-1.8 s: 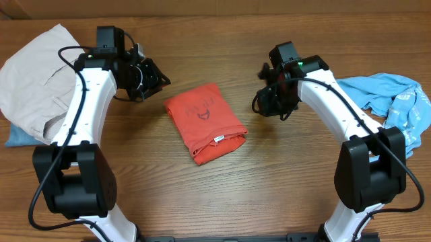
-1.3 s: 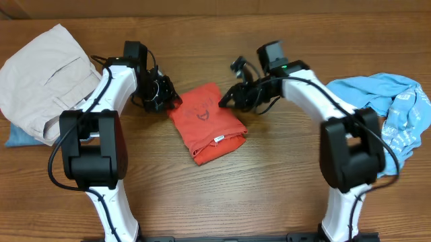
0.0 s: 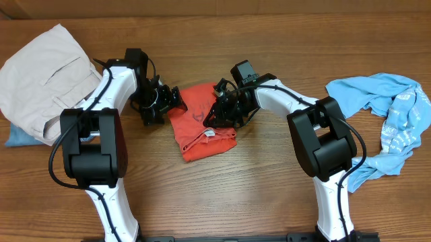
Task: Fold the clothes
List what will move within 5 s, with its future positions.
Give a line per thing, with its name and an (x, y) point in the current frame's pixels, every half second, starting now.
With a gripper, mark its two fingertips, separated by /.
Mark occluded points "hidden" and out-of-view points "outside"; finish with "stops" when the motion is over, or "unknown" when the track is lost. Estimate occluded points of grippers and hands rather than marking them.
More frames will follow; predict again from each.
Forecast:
folded red shirt: (203, 122) (203, 122) (200, 120) (142, 91) (105, 85) (68, 79) (31, 73) (35, 77) (32, 81) stops
robot's left gripper: (165, 122)/(186, 108) (175, 119)/(188, 111) (175, 118)/(175, 118) (122, 77)/(123, 77) (86, 55)/(87, 55) (33, 57)/(34, 57) outside (2, 75)/(7, 72) outside/(14, 69) outside/(8, 73) (2, 75)/(12, 68)
robot's right gripper: (205, 125)/(209, 126) (205, 126)/(209, 127) (207, 124)/(212, 126) (250, 90)/(256, 92) (257, 97)/(263, 99) (257, 97)/(264, 99) stops

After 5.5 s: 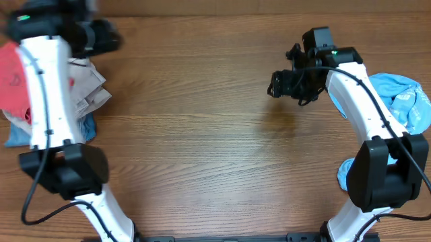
robot's left gripper: (104, 48)/(126, 42) (136, 86)/(171, 84) (122, 112)/(161, 109) (92, 131)/(137, 126) (91, 146)/(134, 140) (91, 146)/(134, 140) (91, 147)/(134, 140) (91, 147)/(134, 140) (91, 147)/(134, 140) (91, 147)/(134, 140) (98, 159)/(140, 154)
robot's right gripper: (268, 91)/(293, 93) (271, 88)/(301, 91) (285, 83)/(319, 84) (304, 118)/(339, 122) (302, 127)/(336, 133) (301, 130)/(335, 136) (310, 143)/(345, 144) (315, 132)/(355, 128) (306, 138)/(343, 133) stops

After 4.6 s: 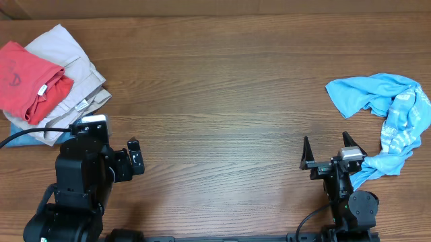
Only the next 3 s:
robot's left gripper: (91, 147)/(134, 140) (104, 159)/(144, 154) (107, 138)/(144, 136) (115, 143)/(149, 141) stops

